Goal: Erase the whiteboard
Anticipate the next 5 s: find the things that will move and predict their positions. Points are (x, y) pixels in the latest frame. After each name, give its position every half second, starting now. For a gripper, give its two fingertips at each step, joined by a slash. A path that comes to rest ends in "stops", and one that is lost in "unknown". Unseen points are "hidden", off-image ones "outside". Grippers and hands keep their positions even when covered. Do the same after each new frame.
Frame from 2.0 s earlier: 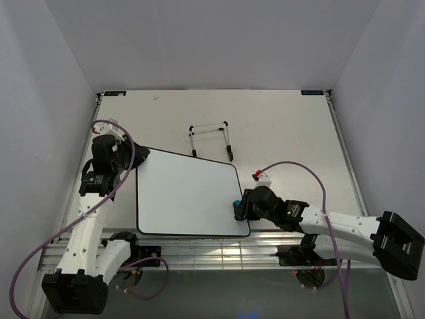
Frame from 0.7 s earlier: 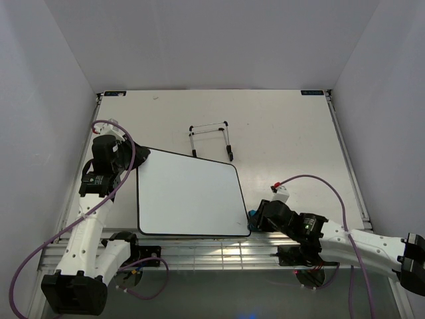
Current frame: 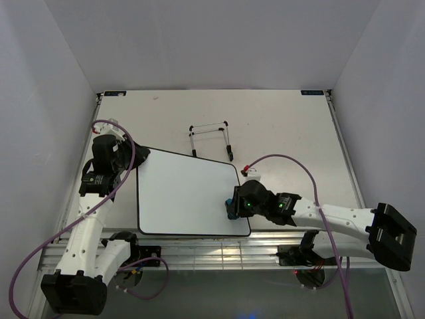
black-framed whiteboard: (190, 194) (191, 194) (189, 194) (190, 194) (191, 194) (193, 198) (194, 198) (195, 198) (198, 199) (195, 187) (196, 169)
blue bone-shaped eraser: (231, 209) (241, 215) (226, 209) (230, 197) (271, 177) (272, 177) (270, 179) stops
robot's left gripper: (144, 152)/(148, 150) (144, 152)/(147, 150) (143, 151)/(147, 149) (143, 151)/(147, 149) (144, 151)/(148, 149) (152, 151)/(155, 150) (156, 151)/(158, 150) (157, 150)/(159, 148) (164, 149)/(166, 148) (162, 137)/(163, 136) (162, 117)/(162, 116)
robot's right gripper: (228, 209)/(234, 209) (238, 216)/(244, 216) (240, 215)/(246, 215) (214, 193)/(219, 192) (271, 177)/(277, 178) (269, 178)/(286, 180) (271, 178)/(292, 180) (268, 172)/(289, 173) (254, 175)/(270, 174) (248, 177)/(260, 175) (248, 175)/(259, 174)

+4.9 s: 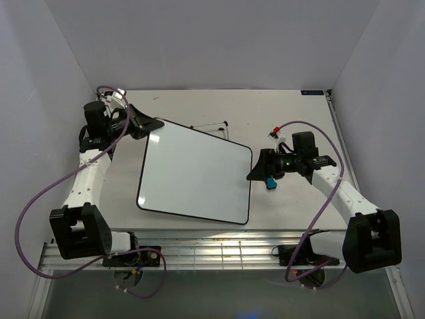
black-framed whiteboard: (196, 173) (198, 158) (199, 141) (204, 125) (207, 115) (210, 111) (211, 107) (205, 107) (203, 109) (206, 115) (209, 118)
robot's left gripper: (163, 123)/(163, 122) (162, 109)/(162, 109) (161, 94)/(161, 93) (163, 79)/(163, 78) (171, 71)/(172, 71) (175, 69)/(175, 68) (179, 61)/(180, 61) (170, 66)/(171, 65) (168, 67)/(168, 67) (169, 83)/(169, 83) (167, 84)/(167, 84)
robot's right gripper: (247, 177)/(258, 175) (249, 173)/(262, 172) (250, 172)/(263, 171) (252, 171)/(265, 170) (252, 171)/(265, 170) (252, 171)/(265, 171) stops

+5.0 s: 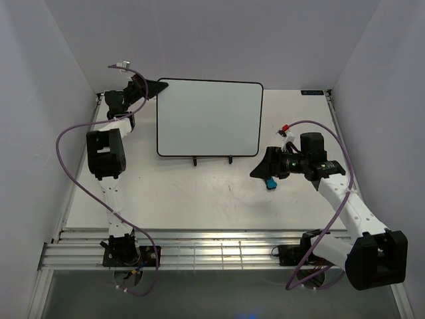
robot's left gripper: (167, 84)/(167, 84) (166, 91)/(166, 91) (166, 85)/(166, 85) (166, 88)/(166, 88) (165, 93)/(165, 93) (163, 96)/(164, 97) (161, 99)/(167, 104) (146, 100)/(153, 102) (126, 77)/(142, 75) (113, 136)/(135, 129) (115, 157)/(138, 152)
robot's right gripper: (250, 173)/(262, 172) (250, 174)/(262, 173) (250, 173)/(261, 172) (250, 173)/(261, 172) (250, 173)/(261, 172) (250, 173)/(261, 172) (249, 173)/(260, 171) (251, 172)/(263, 170) (270, 153)/(290, 153) (283, 148)/(306, 148) (295, 159)/(320, 159)

